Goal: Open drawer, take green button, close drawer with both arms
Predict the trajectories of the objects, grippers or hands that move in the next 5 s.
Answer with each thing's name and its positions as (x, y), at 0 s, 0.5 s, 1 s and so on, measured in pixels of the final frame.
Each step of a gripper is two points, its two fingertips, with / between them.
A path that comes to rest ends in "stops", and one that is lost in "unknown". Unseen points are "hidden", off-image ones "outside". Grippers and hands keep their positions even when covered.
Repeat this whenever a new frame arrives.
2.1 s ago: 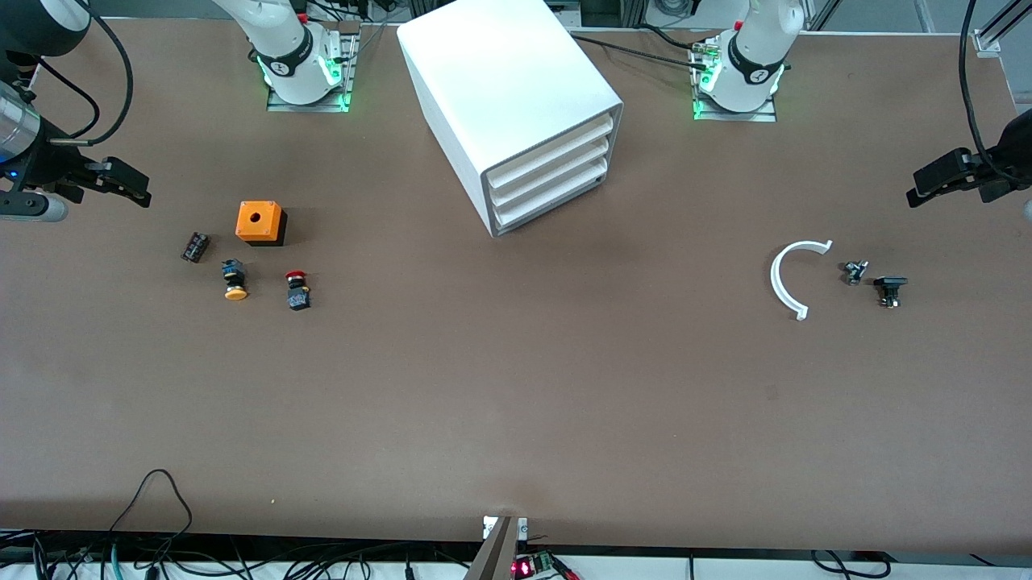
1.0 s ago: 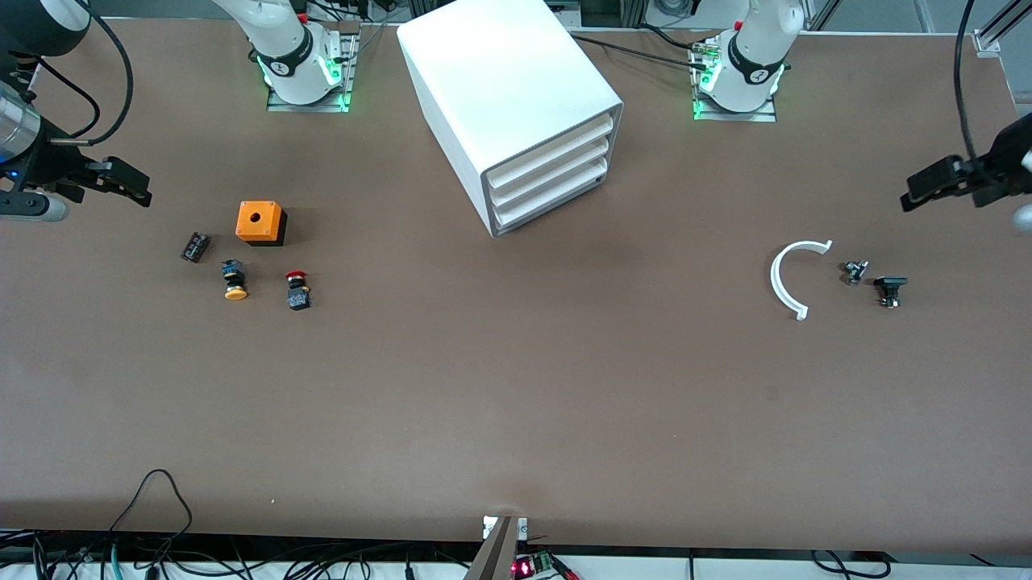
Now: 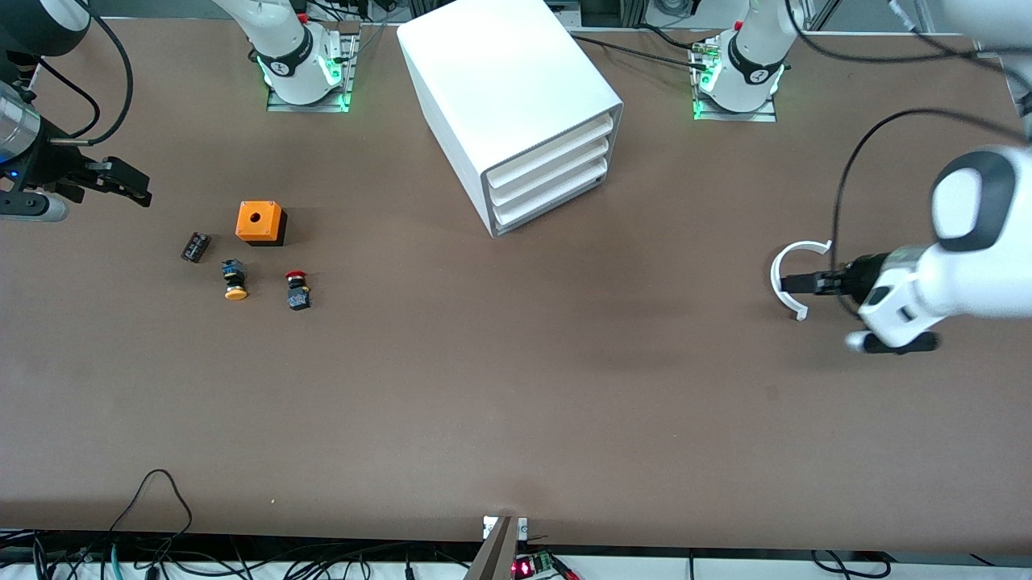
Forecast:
white bottom drawer: (521, 161) (521, 161) (521, 161) (521, 161) (521, 161) (550, 191) (586, 229) stops
robot's left gripper: (778, 285)/(822, 284) (676, 275)/(707, 275) (597, 225)/(613, 229) (572, 191)/(587, 201) (556, 182)/(568, 190) (576, 208)/(578, 211) (624, 261)/(626, 264) (676, 284)/(690, 301) (790, 288)/(823, 317) (899, 220)/(962, 239) (911, 215)/(981, 221)
robot's right gripper: (84, 197)/(145, 201) (85, 198)/(146, 202) (109, 193)/(167, 195) (127, 194)/(182, 194) (147, 197)/(203, 194) (164, 206)/(220, 201) (234, 249)/(289, 236) (348, 260)/(398, 238) (454, 259)/(493, 224) (546, 244)/(572, 202) (566, 249)/(587, 209)

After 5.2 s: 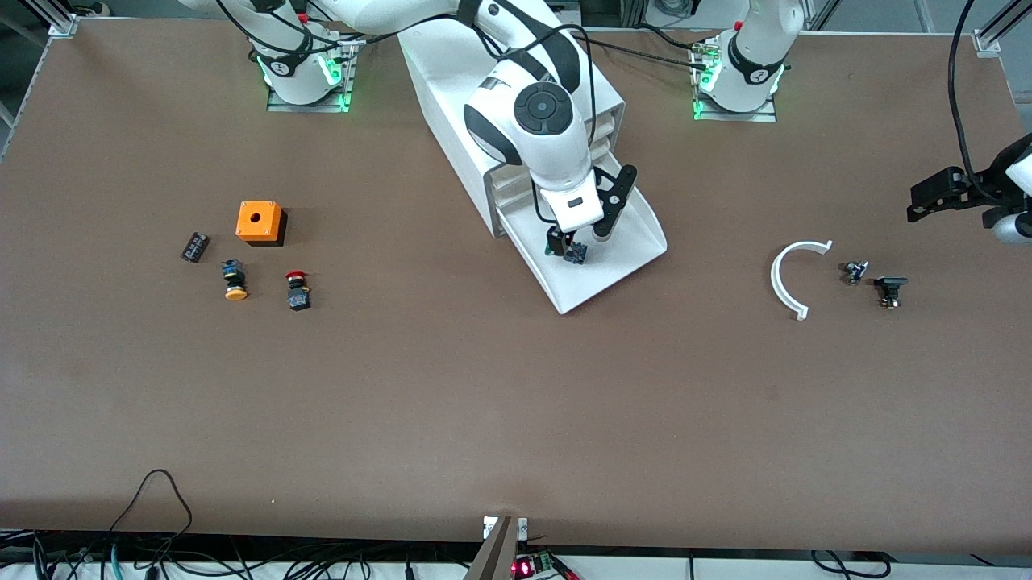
green push button: (566, 250) (566, 250) (566, 250) (566, 250) (566, 250) (566, 250) (566, 250) (571, 251) (570, 250) (501, 288) (440, 306)
robot's right gripper: (568, 248)/(589, 207) (563, 255)/(580, 217) (553, 267)/(570, 230) (567, 263)/(583, 226) (563, 266)/(579, 230) (561, 265)/(574, 235) (564, 259)/(571, 243) (569, 261)/(576, 245) (574, 259)/(584, 243) (496, 304)/(513, 290) (406, 330)/(427, 321)

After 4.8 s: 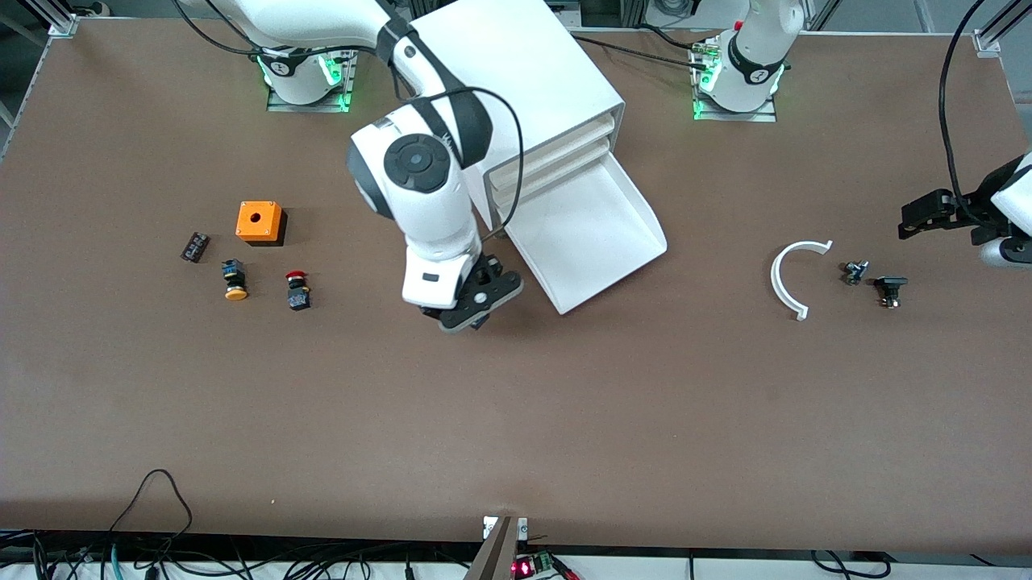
white bottom drawer: (580, 232) (580, 232) (580, 232) (580, 232) (580, 232) (573, 224) (566, 216) (524, 165) stops
green push button: (460, 311) (420, 301) (380, 291) (351, 283) stops
robot's left gripper: (903, 233)/(970, 238) (903, 233)/(970, 239) (902, 234)/(969, 239) (864, 260)/(928, 260) (719, 319)/(766, 306) (624, 312)/(659, 293) (591, 284)/(627, 267) (549, 223)/(588, 214) (542, 203)/(581, 196) (589, 263)/(627, 248) (711, 269)/(763, 258)
robot's right gripper: (455, 319)/(475, 307) (363, 323)/(385, 318) (340, 308)/(361, 307) (344, 294)/(363, 294) (340, 283)/(368, 285) (316, 281)/(361, 288) (247, 273)/(298, 288) (165, 259)/(221, 279) (79, 241)/(140, 258) (51, 226)/(112, 237) (62, 201)/(124, 210)

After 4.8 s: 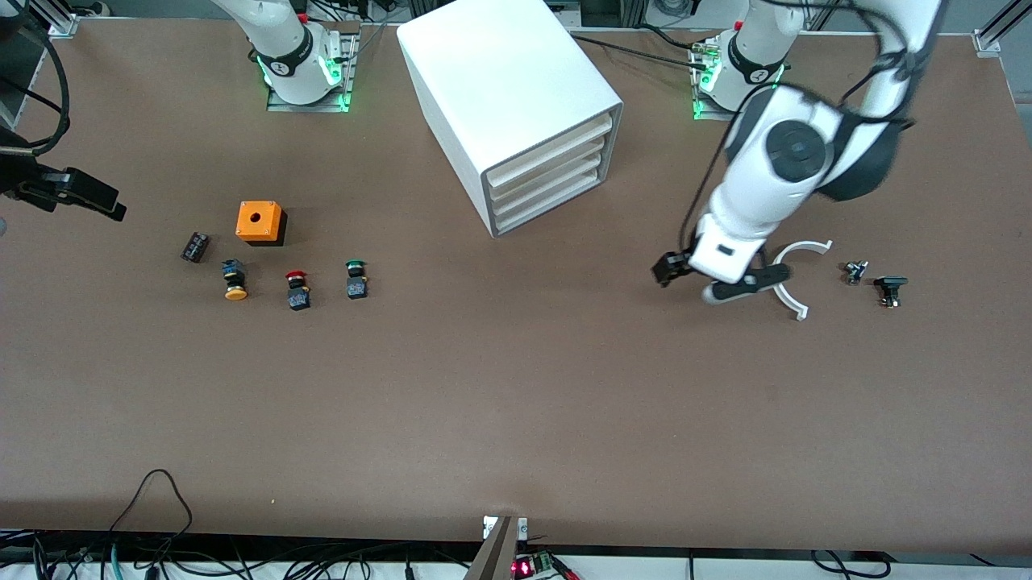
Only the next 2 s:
robot's left gripper: (665, 282)/(711, 268) (804, 221)/(868, 211) (829, 193)/(895, 184) (842, 199)/(910, 198) (846, 199)/(915, 199)
robot's right gripper: (58, 205)/(120, 215) (73, 198)/(132, 207) (75, 191)/(134, 200) (65, 184)/(127, 188) (57, 165)/(121, 168)

